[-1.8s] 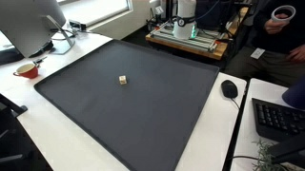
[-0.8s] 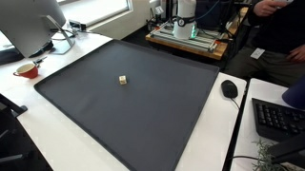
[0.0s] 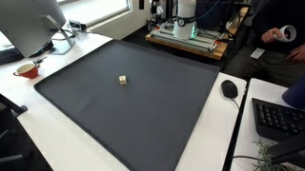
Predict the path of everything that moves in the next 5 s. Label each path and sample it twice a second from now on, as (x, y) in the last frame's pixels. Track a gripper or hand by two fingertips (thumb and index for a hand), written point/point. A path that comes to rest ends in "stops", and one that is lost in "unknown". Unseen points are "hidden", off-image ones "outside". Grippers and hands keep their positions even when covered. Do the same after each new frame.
human hand on the left: (281, 36)/(277, 41) (279, 37)/(277, 43) (280, 42)/(277, 46) (280, 40)/(277, 44) (280, 35)/(278, 39) (279, 32)/(277, 35) (273, 37)/(270, 39) (281, 30)/(278, 34) (277, 35)/(274, 38) (276, 38)/(272, 41) (277, 38)/(273, 41)
gripper: (141, 9)/(152, 13) (132, 31)/(136, 39) (133, 35)/(136, 43) (135, 50)/(137, 59) (138, 63)/(140, 72) (132, 63)/(134, 72) (133, 67)/(136, 77) (129, 71)/(130, 81) (129, 71)/(129, 81) (126, 74)/(126, 80) (124, 75)/(124, 82)

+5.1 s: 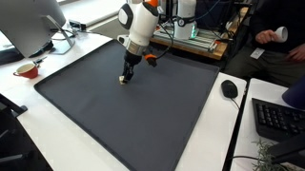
human hand on the left: (277, 38)/(273, 41) (281, 30)/(278, 34) (281, 28)/(277, 34) (281, 26)/(277, 33) (281, 23)/(278, 29) (282, 21)/(279, 26) (282, 22)/(278, 30) (281, 22)/(277, 31) (275, 30)/(273, 34) (274, 31)/(272, 35) (285, 5)/(283, 9)

